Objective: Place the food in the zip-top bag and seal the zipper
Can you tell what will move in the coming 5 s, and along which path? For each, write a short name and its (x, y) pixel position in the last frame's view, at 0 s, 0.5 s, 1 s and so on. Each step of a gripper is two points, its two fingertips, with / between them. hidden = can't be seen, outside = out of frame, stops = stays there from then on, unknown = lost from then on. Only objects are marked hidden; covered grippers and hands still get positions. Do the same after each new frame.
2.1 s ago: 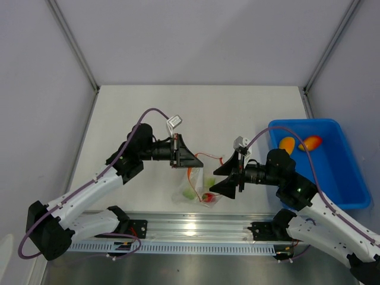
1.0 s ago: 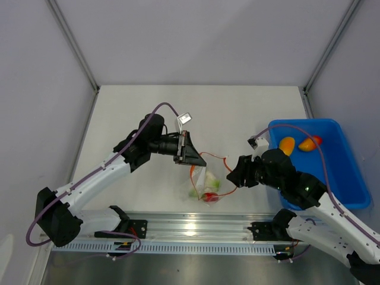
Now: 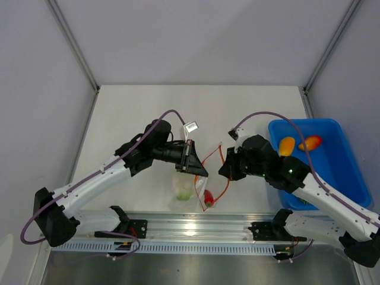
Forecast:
clear zip-top bag with orange zipper: (201, 180) (216, 180) (212, 181) (211, 182) (210, 185) (210, 186) (208, 187) (205, 189) (205, 188) stops
yellow mango: (286, 147) (286, 147) (286, 147) (286, 147) (286, 147) (286, 147) (286, 147) (287, 148) (262, 141) (228, 143) (210, 167)
red chili pepper: (208, 198) (221, 195) (216, 186) (215, 183) (214, 186) (214, 188) (212, 187) (210, 187) (209, 183) (210, 180) hidden
pale green cabbage: (184, 188) (222, 186) (210, 190) (209, 190) (204, 193) (201, 196) (198, 197) (195, 198) (194, 197) stops
robot's left gripper: (208, 174)/(208, 174) (204, 177)/(204, 177) (207, 173)/(207, 173) (206, 175)/(206, 175) (205, 179)/(205, 179) (205, 179)/(205, 179) (203, 179)/(203, 179) (201, 181)/(201, 181) (200, 181)/(200, 181) (202, 176)/(202, 176) (201, 174)/(201, 174)
robot's right gripper: (220, 171)/(220, 171) (223, 171)/(227, 169) (228, 166)/(241, 161) (272, 125)/(288, 133) (286, 134)/(299, 147) (280, 140)/(293, 153) (280, 143)/(290, 154) (281, 145)/(290, 155) (285, 130)/(295, 140) (219, 149)/(229, 145) (204, 172)/(215, 170)

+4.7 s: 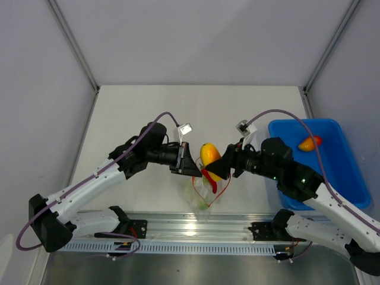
yellow mango: (212, 162) (208, 172) (207, 182) (208, 184) (207, 186) stops
robot's right gripper: (207, 166)/(216, 161) (204, 174)/(215, 173) (197, 184)/(212, 181) (208, 172)/(224, 168) (252, 133)/(271, 141) (292, 131)/(305, 146) (300, 141)/(310, 155) (304, 140)/(314, 154) (305, 141)/(314, 153) (306, 143)/(313, 152) (295, 126)/(304, 136)

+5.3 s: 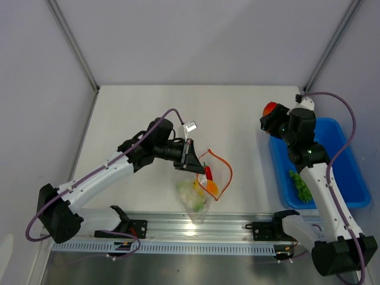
red-orange mango: (271, 115) (221, 159) (214, 169) (213, 172) (213, 173) (212, 174) (211, 175) stops
robot's left gripper: (205, 172)/(205, 172) (204, 171)/(204, 171) (203, 171)/(203, 171) (203, 171)/(203, 171) (202, 173)/(202, 173) (200, 175)/(200, 175) (200, 178)/(200, 178) (200, 181)/(200, 181) stops
robot's right gripper: (263, 119)/(275, 124) (217, 168)/(225, 163) (207, 181)/(216, 176) (204, 170)/(222, 163) (226, 147)/(248, 146) (276, 135)/(295, 149) (295, 147)/(309, 166) (283, 175)/(295, 193) (280, 184)/(291, 201) (289, 190)/(290, 192) (304, 165)/(304, 165)

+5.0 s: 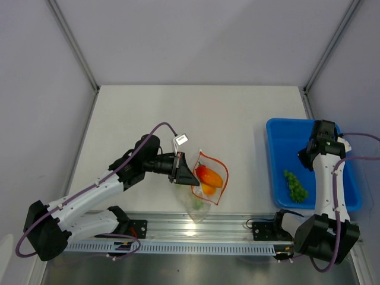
yellow mango: (205, 187) (205, 187) (205, 188) (205, 189) (204, 195) (204, 195) (204, 195) (204, 195) (202, 195) (201, 195) (198, 196)
red-orange mango: (210, 176) (209, 176) (208, 176) (208, 177) (207, 179) (207, 179) (207, 179) (206, 179) (205, 179) stops
green grape bunch: (296, 186) (296, 186) (296, 186) (297, 186) (297, 181) (302, 164) (292, 139) (238, 129) (215, 152) (209, 170) (201, 168)
robot's left gripper: (199, 183)/(199, 183) (199, 183)/(199, 183) (198, 184)/(198, 184) (199, 181)/(199, 181) (200, 180)/(200, 180) (201, 179)/(201, 179) (202, 179)/(202, 179) (200, 177)/(200, 177) (196, 175)/(196, 175) stops
robot's right gripper: (304, 163)/(304, 163) (296, 157)/(305, 173) (281, 173)/(291, 190) (282, 177)/(291, 193) (291, 180)/(291, 180) (298, 163)/(298, 163) (291, 143)/(291, 143) (232, 138)/(232, 138) (215, 161)/(215, 161) (211, 178)/(211, 178) (199, 174)/(199, 174)

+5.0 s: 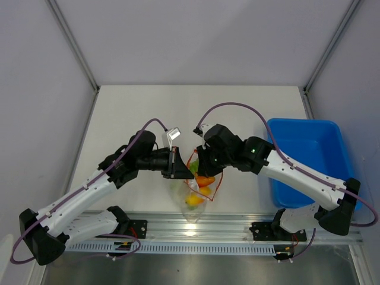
clear zip-top bag with orange zipper: (196, 186) (195, 186) (195, 186) (195, 186) (196, 186) (203, 179) (210, 176) (207, 191) stops
yellow mango: (198, 196) (197, 197) (197, 198) (197, 198) (197, 199) (207, 195) (218, 193) (209, 207) (207, 206) (207, 204) (209, 201)
red-orange mango: (202, 180) (200, 180) (200, 180) (199, 180) (199, 181) (204, 180) (211, 181) (207, 191) (205, 190) (204, 189) (203, 187)
green grape bunch: (201, 167) (199, 168) (198, 168) (198, 168) (197, 169) (201, 166) (208, 165) (205, 177) (202, 176) hidden hidden
red chili pepper: hidden hidden (189, 182) (189, 182) (188, 182) (204, 177) (225, 175) (221, 195) (219, 194) (219, 192) (220, 190)
pale green cabbage: (183, 196) (182, 196) (182, 196) (182, 196) (183, 196) hidden hidden (210, 208) (209, 207) (211, 204) (214, 201)
robot's left gripper: (193, 176)/(193, 176) (193, 177)/(193, 177) (193, 177)/(193, 177) (193, 177)/(193, 177) (191, 178)/(191, 178) (188, 173)/(188, 173) (198, 175)/(198, 175) (198, 180)/(203, 184) (197, 178)/(204, 188) (200, 182)/(211, 194) (201, 181)/(204, 183)
robot's right gripper: (199, 173)/(199, 173) (192, 173)/(210, 165) (218, 164)/(238, 160) (214, 167)/(225, 164) (216, 169)/(217, 168) (217, 167)/(217, 167) (213, 174)/(213, 174) (209, 174)/(209, 174) (205, 173)/(205, 173) (201, 169)/(201, 169) (201, 169)/(202, 169)

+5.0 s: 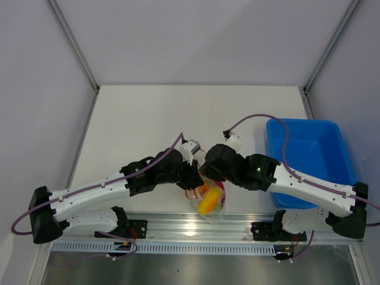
clear zip-top bag with orange zipper: (206, 191) (199, 193) (189, 206) (181, 224) (174, 231) (173, 232) (172, 232) (176, 223) (188, 196) (194, 185) (192, 182)
yellow mango: (209, 201) (202, 205) (190, 222) (180, 243) (174, 252) (173, 253) (172, 253) (174, 240) (181, 212) (180, 201) (176, 195)
red-orange mango: (203, 186) (198, 190) (189, 203) (181, 220) (175, 226) (174, 227) (173, 227) (178, 218) (186, 198) (184, 188) (181, 183)
green grape bunch: hidden (198, 178) (189, 189) (184, 204) (179, 209) (177, 209) (177, 209) (182, 202) (195, 182) (202, 176) (199, 178)
red chili pepper: (220, 189) (212, 191) (204, 205) (200, 226) (195, 233) (194, 234) (193, 234) (197, 223) (201, 200) (196, 198) (189, 197)
pale green cabbage: (214, 201) (206, 206) (195, 223) (187, 244) (182, 253) (181, 255) (180, 255) (184, 239) (199, 199) (208, 185) (205, 185)
robot's left gripper: (201, 181)/(203, 182) (196, 183)/(196, 183) (184, 199)/(184, 199) (175, 218)/(175, 218) (169, 223)/(169, 223) (167, 224)/(167, 224) (166, 224)/(166, 224) (170, 216)/(170, 216) (183, 195)/(183, 195) (180, 178)/(180, 179) (163, 166)/(179, 179)
robot's right gripper: (200, 169)/(202, 169) (218, 151)/(231, 154) (210, 168)/(217, 160) (207, 177)/(203, 163) (195, 178)/(186, 162) (183, 190)/(167, 176) (176, 198)/(167, 192) (182, 189)/(182, 188) (192, 174)/(191, 174) (186, 164)/(186, 163) (193, 167)/(193, 167)

